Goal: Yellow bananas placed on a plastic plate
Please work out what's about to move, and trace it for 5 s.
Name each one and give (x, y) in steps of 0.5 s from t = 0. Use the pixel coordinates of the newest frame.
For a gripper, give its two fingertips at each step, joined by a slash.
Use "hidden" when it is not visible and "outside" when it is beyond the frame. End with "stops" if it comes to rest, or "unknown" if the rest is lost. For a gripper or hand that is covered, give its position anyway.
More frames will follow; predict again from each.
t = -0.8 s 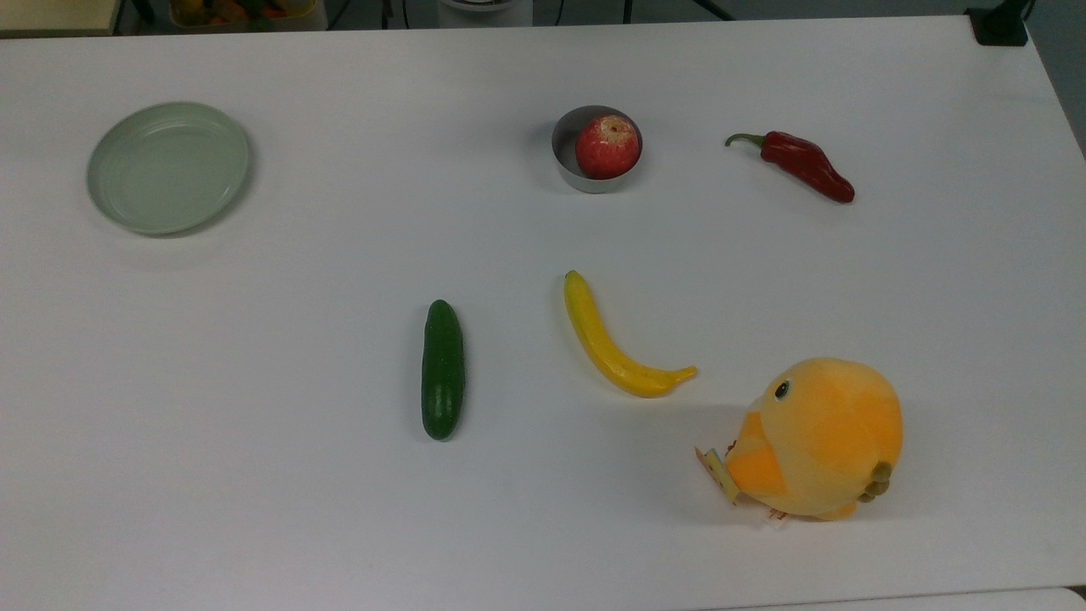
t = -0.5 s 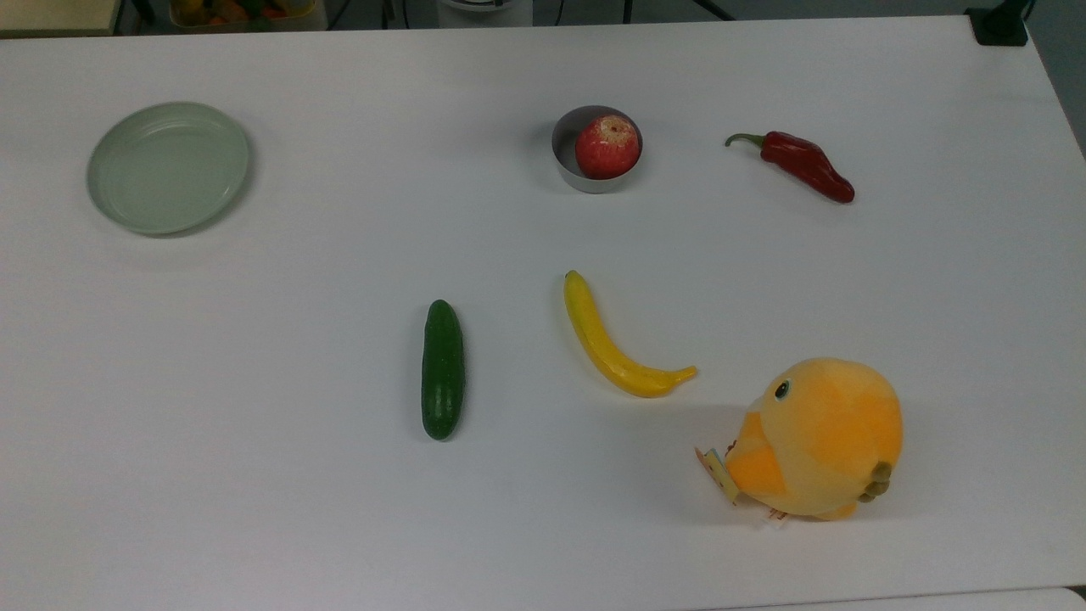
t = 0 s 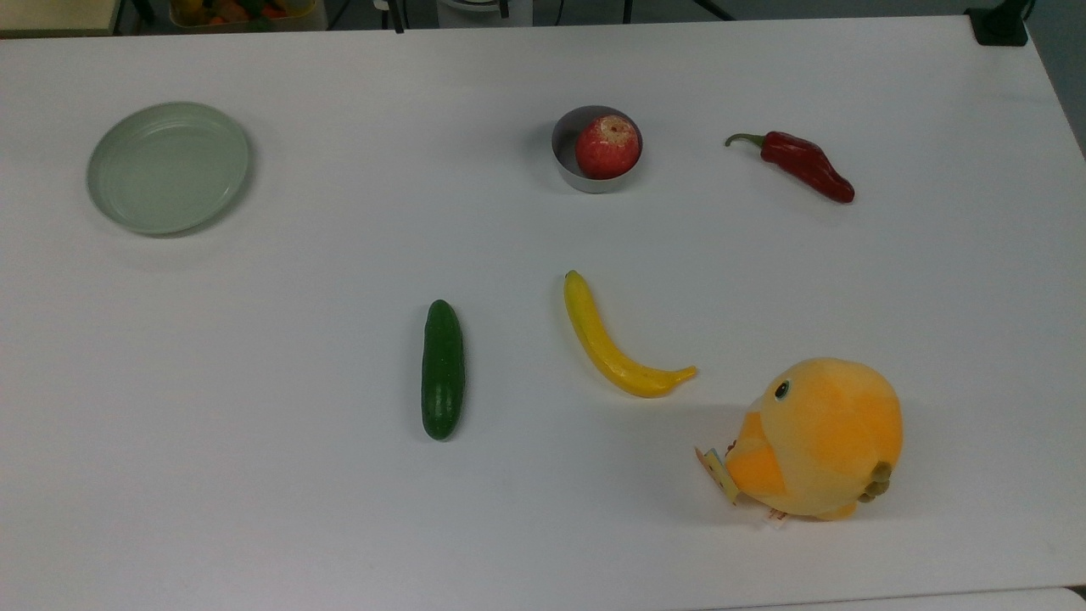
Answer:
yellow banana: (613, 350) (613, 350) (613, 350) (613, 350) (613, 350) (613, 350) (615, 352) (615, 343) (589, 292) (549, 238) (396, 199)
gripper: (404, 27)/(498, 14) (434, 86)/(523, 70) (464, 200)/(549, 185) (519, 281)/(596, 264) (548, 318)/(620, 302) (549, 329)/(615, 316) (575, 330)/(599, 325) (577, 329)/(600, 325) (542, 257)/(570, 254) (503, 200)/(533, 198) (368, 144)/(398, 147)

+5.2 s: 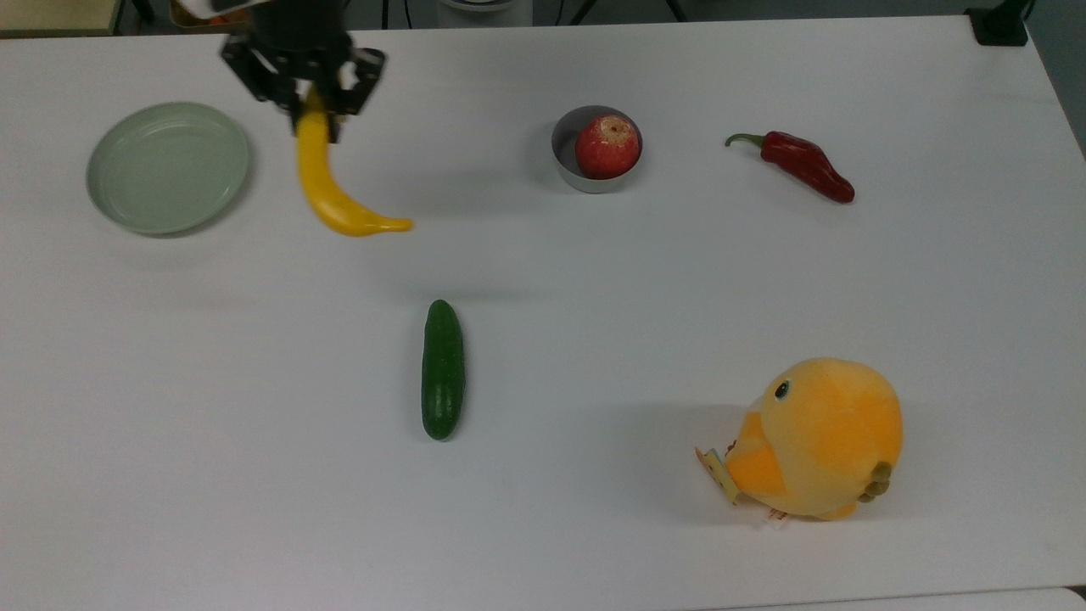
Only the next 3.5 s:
yellow banana: (334, 187) (231, 167) (175, 164) (167, 167) stops
gripper: (296, 131)/(326, 135) (183, 100)/(210, 104) (151, 119)/(175, 125) (154, 139)/(176, 145) (128, 124)/(192, 144) (111, 72)/(180, 93) (183, 11)/(264, 29) (342, 13)/(436, 16)

